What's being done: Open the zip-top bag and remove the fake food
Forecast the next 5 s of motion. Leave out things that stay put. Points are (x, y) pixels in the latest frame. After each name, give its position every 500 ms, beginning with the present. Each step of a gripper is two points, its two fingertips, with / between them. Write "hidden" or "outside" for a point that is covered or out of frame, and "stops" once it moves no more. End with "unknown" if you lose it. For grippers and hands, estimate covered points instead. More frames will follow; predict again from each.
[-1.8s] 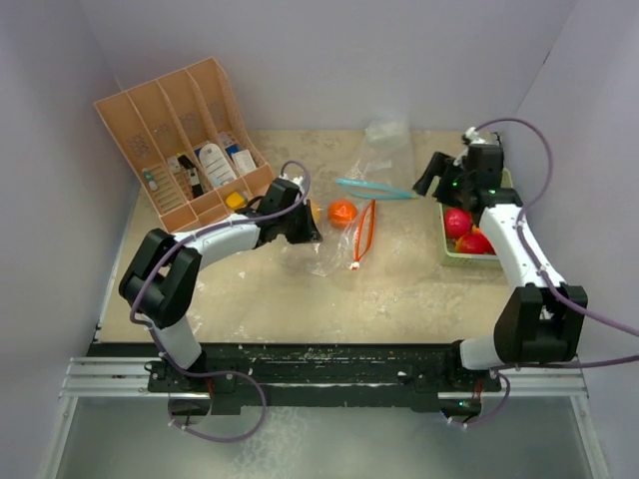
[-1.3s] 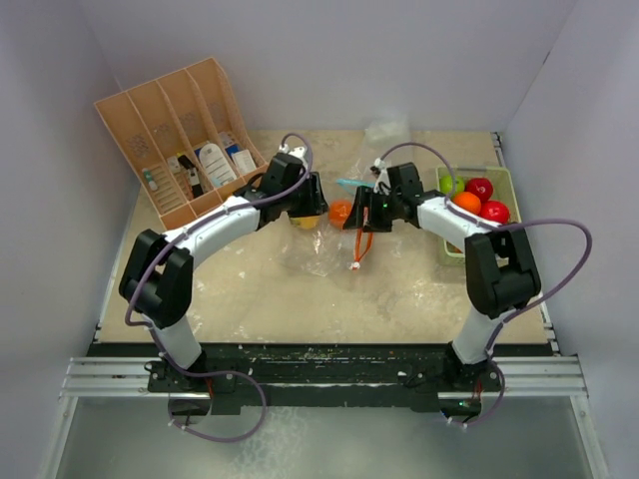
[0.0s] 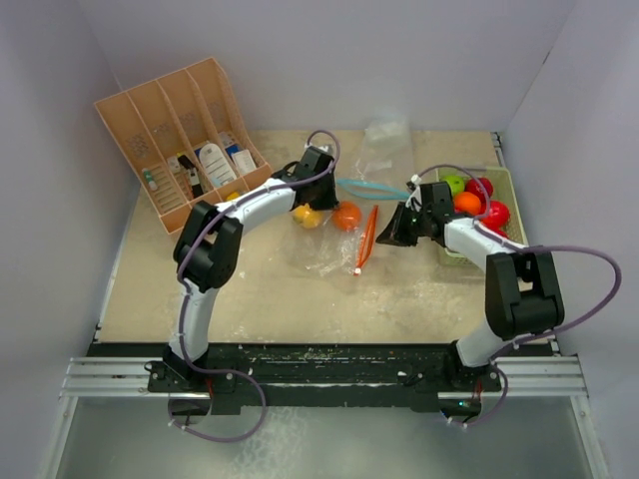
fake orange: (345, 216) (359, 227) (359, 226) (359, 227) (358, 228) (362, 232) stops
yellow fake peach: (308, 215) (317, 223) (319, 225) (320, 226) (320, 227) stops
robot's left gripper: (338, 208)/(338, 208) (341, 234)/(341, 234) (344, 238)/(344, 238) (344, 240)/(344, 240) (344, 244)/(344, 244) stops
robot's right gripper: (378, 240)/(378, 240) (370, 238)/(370, 238) (365, 223)/(374, 226) (352, 221)/(371, 223) (357, 223)/(367, 223) (383, 216)/(389, 217) (390, 202)/(409, 206) (357, 235)/(381, 230) (368, 218)/(393, 214) (372, 234)/(396, 229) (352, 241)/(379, 231)

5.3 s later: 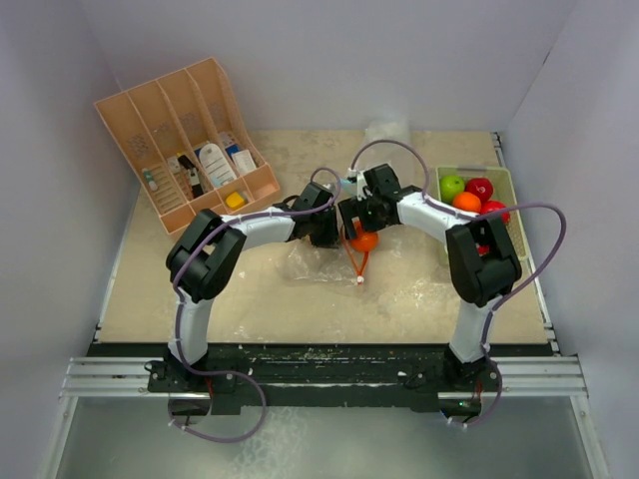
clear bag with orange zipper: (326, 246) (327, 246) (327, 246) (325, 247) (321, 248) (320, 247) (318, 245) (312, 238) (313, 244) (311, 244) (302, 244)
fake orange: (363, 237) (366, 236) (435, 191) (451, 189) (455, 190) stops
yellow fake peach: (318, 231) (318, 231) hidden hidden hidden hidden (299, 229) (289, 227) (293, 227) (294, 226) (295, 218)
robot's left gripper: (342, 247)/(342, 247) (342, 246)/(342, 246) (342, 246)/(342, 246) (336, 248)/(336, 248) (336, 248)/(336, 248) (333, 241)/(333, 241) (297, 219)/(323, 213) (275, 220)/(302, 211) (270, 207)/(297, 197) (285, 218)/(293, 215) (292, 203)/(292, 203)
robot's right gripper: (348, 237)/(374, 227) (355, 235)/(378, 228) (422, 186)/(447, 191) (444, 175)/(468, 184) (444, 178)/(474, 189) (418, 179)/(450, 186) (373, 231)/(385, 231) (359, 241)/(369, 241) (358, 239)/(368, 240) (359, 240)/(368, 240) (359, 234)/(367, 235)

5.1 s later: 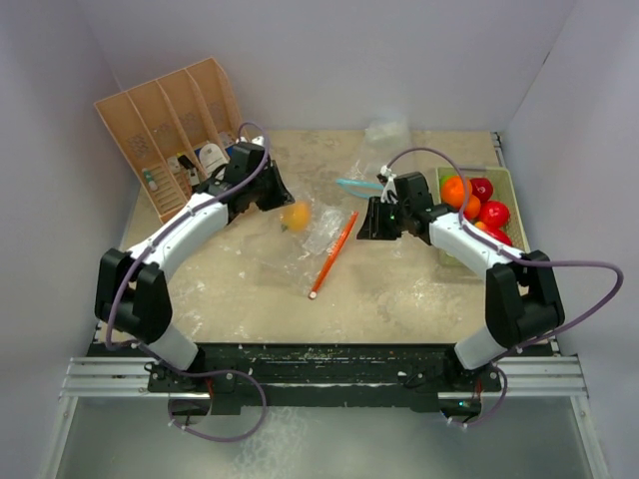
clear bag with orange zipper: (301, 243) (300, 247) (302, 246) (307, 244) (317, 238) (319, 242) (319, 247) (319, 248) (317, 246) (314, 240) (317, 222)
yellow fake peach: (296, 217) (294, 224) (295, 226) (298, 228) (307, 233) (308, 243) (307, 247) (308, 249) (306, 248) (304, 241) (305, 225)
robot's left gripper: (294, 200)/(294, 200) (292, 207)/(292, 207) (293, 205)/(293, 205) (291, 206)/(291, 206) (279, 209)/(279, 209) (277, 211)/(277, 211) (275, 215)/(275, 215) (276, 219)/(276, 219) (276, 221)/(276, 221) (284, 206)/(284, 206) (307, 191)/(307, 191)
robot's right gripper: (359, 236)/(367, 236) (340, 242)/(359, 245) (334, 238)/(346, 242) (339, 239)/(339, 239) (369, 221)/(369, 221) (373, 220)/(374, 221) (381, 225)/(382, 226) (363, 241)/(363, 241) (342, 236)/(342, 236) (333, 245)/(338, 249) (329, 238)/(333, 246)

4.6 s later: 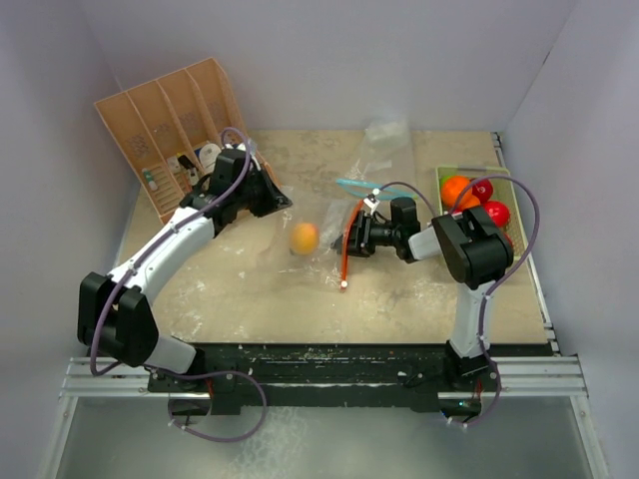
clear bag with orange zipper: (315, 237) (318, 219) (321, 211) (320, 225) (319, 236) (319, 237) (318, 237) (318, 237) (319, 237) (322, 234) (326, 231)
fake orange: (456, 190) (456, 190) (456, 190) (456, 190) (457, 190) (467, 194) (475, 198) stops
yellow fake peach: (304, 238) (305, 222) (311, 218) (317, 237) (321, 250) (324, 250) (327, 249) (327, 249) (327, 249) (329, 248) (332, 247)
green basket of fake fruit: (481, 216) (481, 216) (481, 216) (481, 216) (482, 216) (492, 215) (501, 215) stops
robot's left gripper: (291, 202)/(291, 202) (306, 187)/(306, 187) (307, 181)/(307, 181) (301, 199)/(301, 199) (295, 218)/(295, 218) (267, 246)/(292, 234) (273, 195)/(286, 189) (287, 202)/(294, 199) (325, 226)/(325, 226) (316, 250)/(316, 250) (315, 262)/(315, 262)
robot's right gripper: (331, 246)/(337, 251) (331, 239)/(333, 247) (336, 237)/(336, 238) (340, 235)/(340, 238) (341, 233)/(341, 241) (349, 239)/(349, 240) (368, 226)/(367, 228) (351, 230)/(350, 242) (350, 231)/(350, 234) (350, 228)/(350, 229) (351, 225)/(351, 230)

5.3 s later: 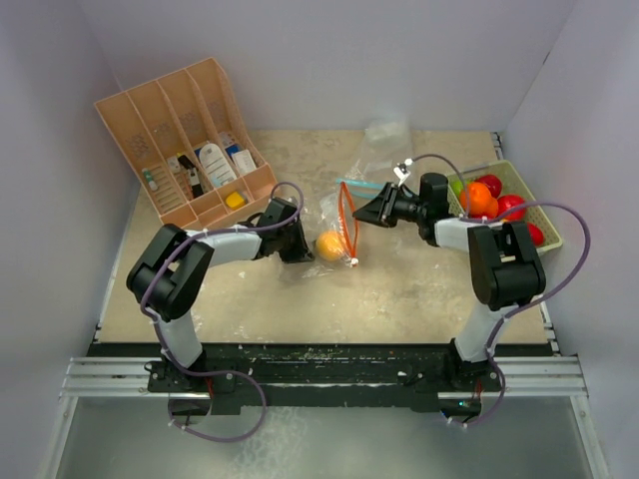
clear bag with orange zipper: (326, 231) (326, 231) (325, 233) (324, 239) (326, 246) (328, 253) (327, 255) (330, 255) (348, 212) (339, 219) (335, 229)
yellow fake peach: (330, 245) (330, 245) (329, 248) (327, 256) (329, 269) (330, 281) (330, 285) (342, 288) (364, 232) (376, 223) (424, 199)
robot's left gripper: (312, 258)/(312, 258) (312, 258)/(312, 258) (313, 258)/(313, 258) (315, 258)/(315, 258) (317, 258)/(317, 258) (317, 258)/(317, 258) (314, 257)/(314, 257) (303, 261)/(303, 261) (300, 261)/(300, 261) stops
robot's right gripper: (354, 215)/(356, 217) (360, 215)/(360, 215) (342, 230)/(345, 230) (325, 239)/(339, 237) (318, 261)/(331, 256) (323, 277)/(336, 268) (316, 286)/(327, 276) (330, 283)/(343, 275) (356, 223)/(371, 220) (368, 213)/(383, 211) (423, 177)/(441, 184)

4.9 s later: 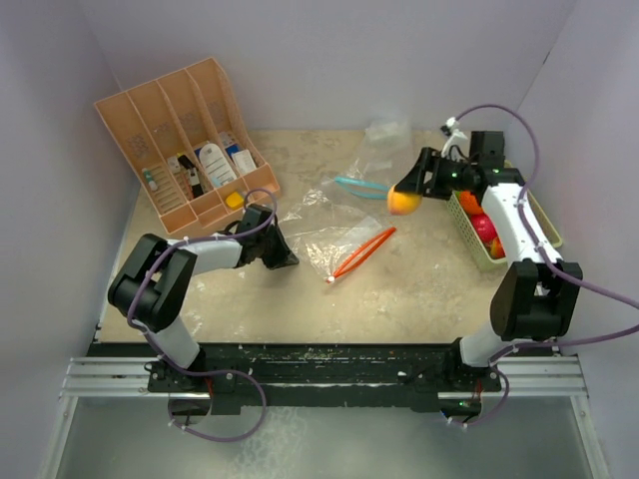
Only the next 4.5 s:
yellow fake peach: (403, 200) (478, 199) (498, 205) (510, 210) (510, 213) hidden (510, 213) stops
robot's left gripper: (296, 261)/(296, 261) (299, 255)/(299, 255) (301, 250)/(301, 250) (301, 253)/(301, 253) (301, 255)/(301, 255) (301, 252)/(301, 252) (279, 236)/(304, 228) (256, 229)/(285, 218) (252, 237)/(281, 226) (253, 236)/(282, 224)
robot's right gripper: (398, 188)/(415, 192) (475, 184)/(493, 198) (503, 189)/(524, 205) (502, 194)/(528, 209) (480, 184)/(510, 195) (447, 182)/(477, 190) (396, 204)/(429, 205) (388, 205)/(424, 207) (389, 204)/(424, 206) (392, 199)/(428, 202)

